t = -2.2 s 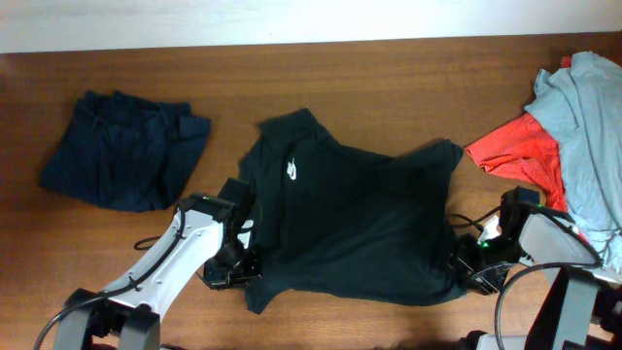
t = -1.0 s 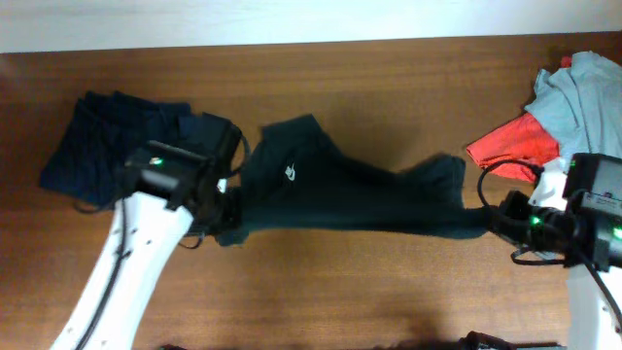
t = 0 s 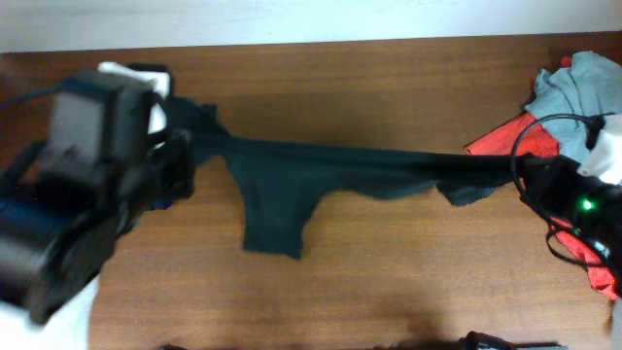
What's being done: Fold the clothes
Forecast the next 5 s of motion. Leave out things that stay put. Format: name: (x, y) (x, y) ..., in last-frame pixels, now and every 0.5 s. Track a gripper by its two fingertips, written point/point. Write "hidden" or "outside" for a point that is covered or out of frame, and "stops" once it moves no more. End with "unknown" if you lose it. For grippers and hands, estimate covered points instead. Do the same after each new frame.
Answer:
dark green t-shirt: (330, 175) (331, 190) (353, 189) (344, 192) stops
robot's left gripper: (164, 146)/(164, 146) (129, 176)/(129, 176) (238, 80)/(238, 80) (208, 95)/(255, 108) (188, 113)/(221, 116) (131, 165)/(190, 167) (218, 196)/(251, 197) (239, 196)/(256, 198) (240, 213)/(240, 213) (227, 204)/(242, 204) (238, 200)/(253, 201)
robot's right gripper: (523, 166)/(524, 166) (536, 185)/(536, 185) (522, 125)/(525, 127) (478, 132)/(497, 144) (455, 131)/(476, 137) (485, 174)/(525, 176) (452, 188)/(483, 198) stops

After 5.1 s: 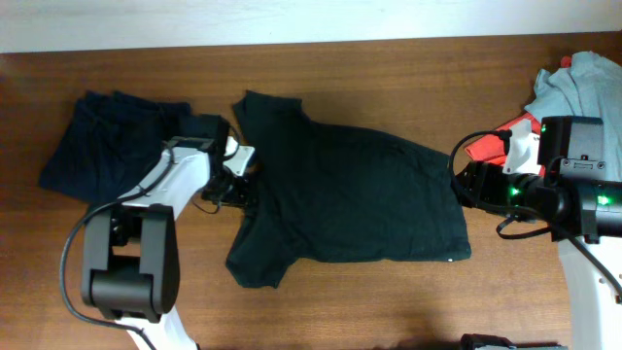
dark green t-shirt: (342, 193) (337, 195) (325, 200) (316, 204) (316, 204) (318, 203) (327, 197) (334, 193) stops
robot's left gripper: (242, 201)/(255, 203) (218, 229)/(218, 229) (191, 237)/(191, 237) (189, 236)/(193, 235) (189, 236)/(193, 235) (189, 236)/(193, 235) (189, 236)/(193, 235) (187, 222)/(204, 219) (215, 147)/(237, 147) (217, 120)/(239, 122) (232, 121)/(252, 124)
robot's right gripper: (452, 184)/(483, 193) (452, 184)/(483, 193) (447, 170)/(478, 179) (397, 172)/(422, 178) (406, 168)/(431, 175) (416, 160)/(416, 161) (448, 103)/(448, 103) (426, 119)/(458, 133) (402, 165)/(418, 171) (390, 182)/(407, 187) (391, 183)/(407, 187)

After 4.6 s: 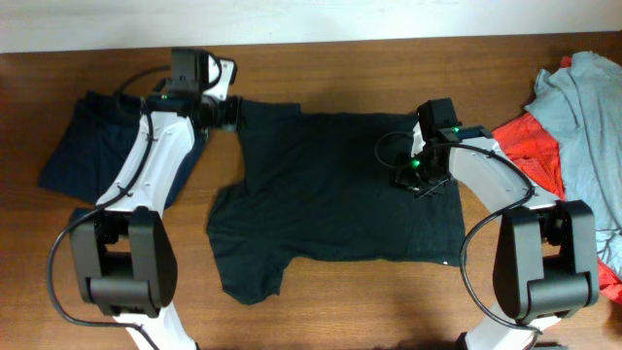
dark green t-shirt: (334, 193) (334, 193) (334, 193) (330, 181) (328, 175) (328, 175) (328, 175) (328, 175) (347, 180) (361, 184) (363, 185)
robot's left gripper: (217, 108)/(240, 111) (235, 125)/(254, 128) (256, 119)/(256, 119) (245, 70)/(250, 71) (215, 112)/(239, 117) (216, 138)/(227, 139) (224, 145)/(238, 145) (200, 150)/(218, 150) (168, 110)/(196, 110) (190, 154)/(214, 153) (232, 197)/(255, 199)
robot's right gripper: (391, 183)/(407, 188) (391, 183)/(408, 187) (391, 183)/(408, 187) (391, 184)/(408, 188) (391, 187)/(408, 191) (392, 190)/(409, 194) (395, 193)/(412, 198) (431, 192)/(441, 197) (464, 206)/(464, 207) (461, 209)/(485, 227) (464, 192)/(493, 215)

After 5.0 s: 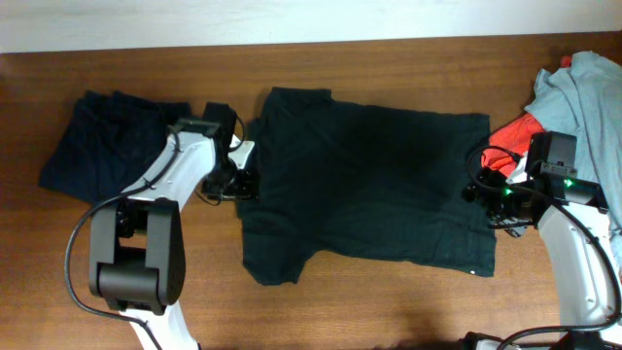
dark green t-shirt: (363, 185) (350, 187) (324, 190) (324, 190) (324, 190) (324, 190) (324, 190) (324, 191) (328, 181) (328, 168) (328, 164)
robot's left gripper: (232, 197)/(255, 199) (220, 204)/(220, 204) (176, 218)/(197, 212) (164, 211)/(191, 204) (209, 294)/(234, 282) (211, 293)/(236, 281) (212, 298)/(235, 282) (229, 296)/(229, 296) (205, 250)/(205, 250) (205, 200)/(205, 200) (219, 169)/(219, 169)
robot's right gripper: (464, 192)/(493, 215) (461, 195)/(490, 218) (451, 205)/(483, 228) (441, 236)/(474, 261) (423, 273)/(453, 300) (429, 274)/(433, 279) (429, 275)/(433, 279) (430, 277)/(433, 280) (450, 256)/(450, 257) (442, 214)/(443, 215) (435, 185)/(436, 186)

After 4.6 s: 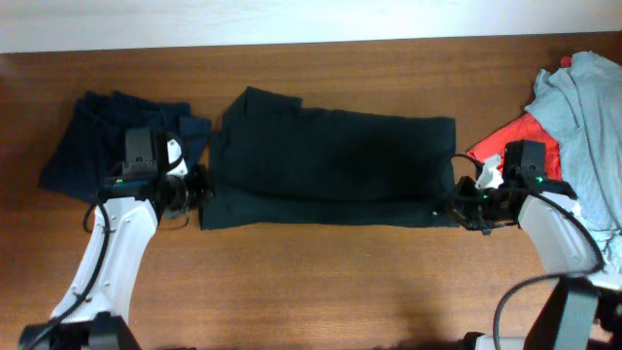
robot's left gripper: (208, 190)/(208, 190) (220, 166)/(220, 166) (216, 152)/(221, 150) (177, 89)/(211, 84) (229, 95)/(265, 91) (239, 107)/(264, 100) (245, 110)/(266, 104) (255, 107)/(262, 105) (251, 91)/(257, 89) (235, 96)/(259, 91) (241, 106)/(263, 101)
robot's right gripper: (438, 206)/(439, 207) (435, 183)/(436, 184) (432, 174)/(442, 185) (445, 136)/(459, 149) (454, 114)/(471, 129) (450, 122)/(467, 137) (452, 125)/(469, 140) (453, 126)/(470, 141) (461, 123)/(480, 137) (462, 122)/(482, 136) (461, 128)/(480, 142)

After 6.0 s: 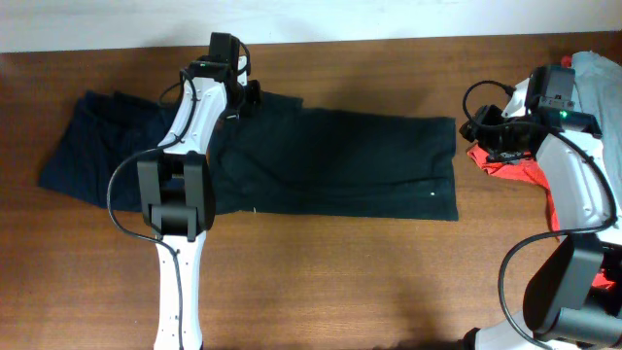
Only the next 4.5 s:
robot's left gripper: (255, 108)/(255, 108) (252, 85)/(252, 85) (250, 88)/(253, 87) (252, 87)/(252, 87) (248, 73)/(248, 73) (256, 78)/(256, 78) (259, 80)/(259, 80) (249, 87)/(249, 87) (242, 100)/(242, 100) (238, 115)/(238, 115)
robot's right gripper: (461, 130)/(480, 143) (461, 127)/(481, 140) (461, 126)/(481, 139) (462, 125)/(481, 138) (453, 116)/(473, 128) (445, 108)/(462, 120) (440, 118)/(445, 122) (450, 114)/(451, 114) (450, 130)/(450, 130) (449, 142)/(449, 142)

